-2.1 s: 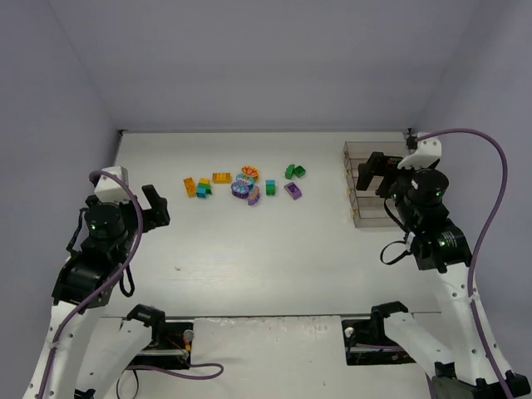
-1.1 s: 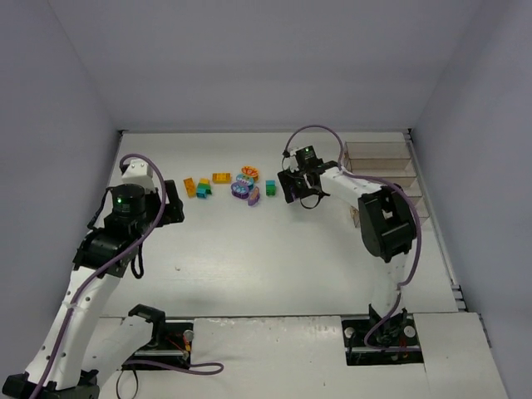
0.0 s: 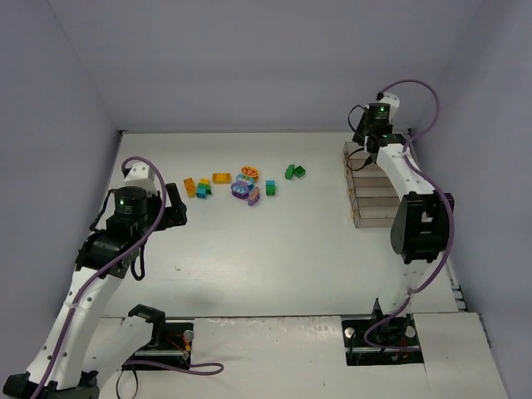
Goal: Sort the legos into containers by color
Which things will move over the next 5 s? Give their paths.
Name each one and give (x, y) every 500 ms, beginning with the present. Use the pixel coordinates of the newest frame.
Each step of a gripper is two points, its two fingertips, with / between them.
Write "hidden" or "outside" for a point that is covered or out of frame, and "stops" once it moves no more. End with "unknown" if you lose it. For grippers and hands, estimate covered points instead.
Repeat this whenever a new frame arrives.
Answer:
purple oval brick with orange pattern: (254, 196) (254, 196) (254, 196) (254, 196) (254, 196) (254, 196) hidden hidden hidden (367, 155) (366, 156)
robot's left gripper: (156, 211)/(185, 206) (157, 214)/(186, 208) (157, 215)/(186, 209) (157, 216)/(186, 210) (159, 216)/(188, 210) (155, 221)/(184, 215) (151, 227)/(180, 221) (156, 224)/(184, 218) (160, 220)/(189, 213) stops
robot's right gripper: (358, 134)/(365, 137) (365, 143)/(370, 148) (363, 146)/(367, 152) (359, 141)/(367, 151) (283, 152)/(297, 153) (246, 187)/(261, 189) (256, 198)/(259, 198) (306, 154)/(310, 155) (371, 146)/(373, 149) (366, 144)/(371, 153) (332, 142)/(344, 146)

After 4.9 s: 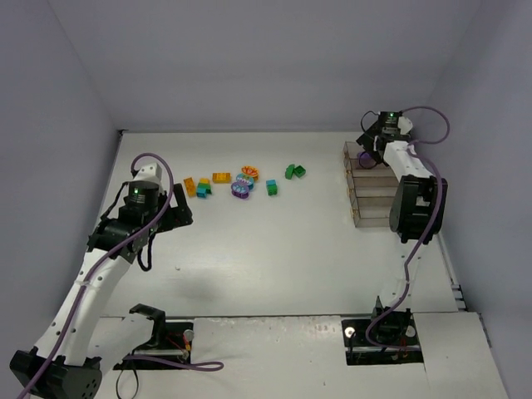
robot's left gripper: (162, 220)/(190, 213) (163, 219)/(191, 213) (159, 223)/(187, 216) (163, 222)/(190, 215) (188, 200)/(214, 198) (194, 193)/(219, 192) (176, 208)/(203, 207) (168, 216)/(197, 215) stops
robot's right gripper: (359, 143)/(367, 152) (257, 169)/(270, 161) (250, 190)/(262, 184) (255, 182)/(268, 179) (271, 187)/(285, 185) (285, 180)/(292, 179) (295, 175)/(309, 170) (292, 176)/(305, 170) (304, 173)/(310, 171) (369, 141)/(376, 141) (372, 163)/(378, 164)

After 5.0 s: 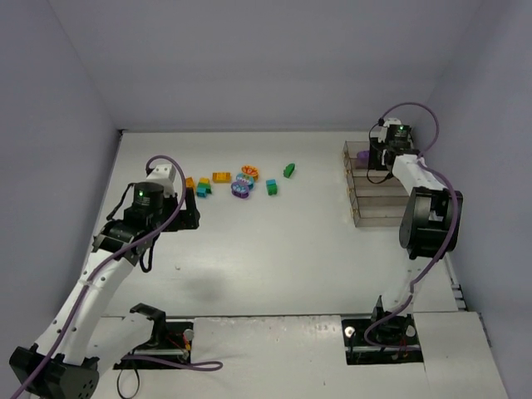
green oblong brick: (288, 170) (288, 170) (288, 170) (288, 170) hidden hidden (378, 169) (367, 174) (359, 180) stops
robot's left gripper: (171, 217)/(198, 215) (172, 218)/(200, 217) (172, 220)/(200, 218) (169, 227)/(197, 225) (171, 227)/(199, 224) (177, 222)/(204, 220) (177, 222)/(204, 220) (176, 223)/(203, 220) (177, 223)/(204, 220) (176, 223)/(203, 221) (173, 228)/(200, 225)
robot's right gripper: (371, 164)/(378, 164) (355, 164)/(370, 165) (282, 159)/(297, 160) (276, 164)/(288, 168) (294, 164)/(295, 165) (371, 139)/(371, 139) (383, 160)/(384, 161) (374, 162)/(379, 167) (334, 149)/(344, 153) (262, 178)/(278, 175) (264, 192)/(276, 189)

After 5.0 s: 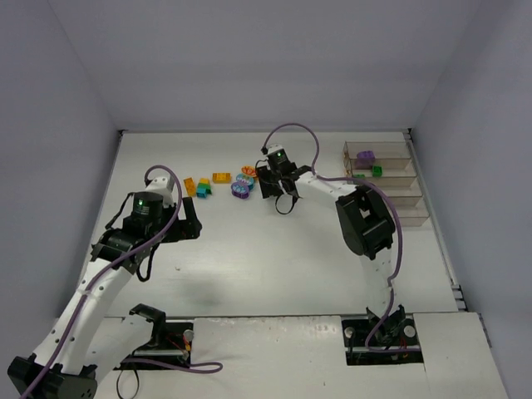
green square brick: hidden hidden (271, 198) (271, 203) (272, 205) (274, 208) (275, 207) (276, 207) (275, 206) (278, 214) hidden
teal square brick: hidden hidden (268, 191) (267, 196) (268, 199) (271, 202) (272, 201) (273, 200) (273, 199) (271, 195) (249, 193)
robot's left gripper: (173, 228)/(200, 225) (174, 231)/(201, 227) (207, 214)/(225, 208) (237, 196)/(249, 190) (256, 195)/(268, 190) (263, 200)/(275, 195) (267, 197)/(276, 194) (266, 198)/(277, 193) (271, 198)/(279, 194) (269, 195)/(274, 193) (243, 193)/(248, 191)
robot's right gripper: (264, 192)/(276, 189) (268, 193)/(274, 191) (267, 201)/(273, 197) (265, 207)/(271, 202) (267, 210)/(272, 206) (269, 211)/(275, 206) (271, 211)/(276, 206) (271, 210)/(277, 205) (270, 209)/(276, 205) (272, 215)/(278, 211) (317, 179)/(324, 179)

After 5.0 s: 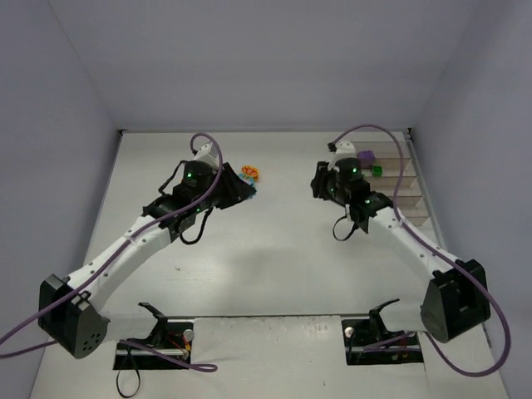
teal square brick: (250, 193) (222, 204) (222, 210) (227, 206) (234, 205) (241, 195) (242, 192) (255, 189) (336, 178) (369, 189) (375, 195)
robot's left gripper: (247, 193)/(252, 191) (218, 203)/(223, 203) (219, 210)/(225, 212) (226, 204)/(230, 208) (236, 203)/(240, 209) (241, 193)/(245, 199) (244, 190)/(248, 196) (238, 185)/(254, 204) (216, 196)/(237, 205) (206, 214)/(228, 216) (205, 214)/(227, 216)
robot's right gripper: (312, 184)/(319, 184) (357, 157)/(363, 159) (359, 165)/(370, 167) (351, 150)/(365, 153) (263, 181)/(270, 182) (245, 191)/(249, 192) (243, 197)/(245, 197) (250, 194)/(251, 194) (341, 171)/(344, 171) (371, 188)/(374, 189) (363, 182)/(378, 188)

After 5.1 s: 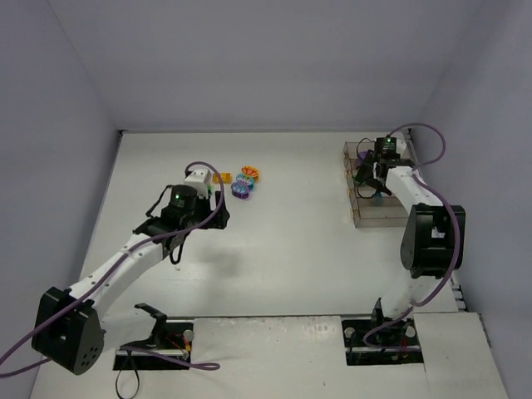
orange patterned oval brick: (249, 173) (249, 173) (249, 173) (249, 173) hidden (263, 178) (267, 185) (271, 187) (296, 183) (370, 185) (392, 213)
teal patterned oval brick: (245, 181) (245, 181) hidden hidden hidden (258, 191) (258, 192) (259, 195) (257, 206) stops
robot's left gripper: (206, 213)/(228, 215) (225, 180)/(248, 186) (234, 183)/(255, 189) (240, 181)/(257, 186) (243, 187)/(255, 193) (254, 183)/(263, 195) (258, 186)/(267, 199) (259, 187)/(267, 200) (255, 201)/(264, 213) (248, 199)/(259, 210) (250, 198)/(261, 209)
robot's right gripper: (362, 180)/(376, 186) (349, 166)/(365, 171) (340, 178)/(354, 183) (338, 180)/(352, 184) (317, 179)/(330, 181) (276, 173)/(288, 176) (262, 181)/(272, 183) (264, 185)/(268, 186) (297, 175)/(302, 176) (377, 186)/(383, 190) (392, 206)/(397, 212)

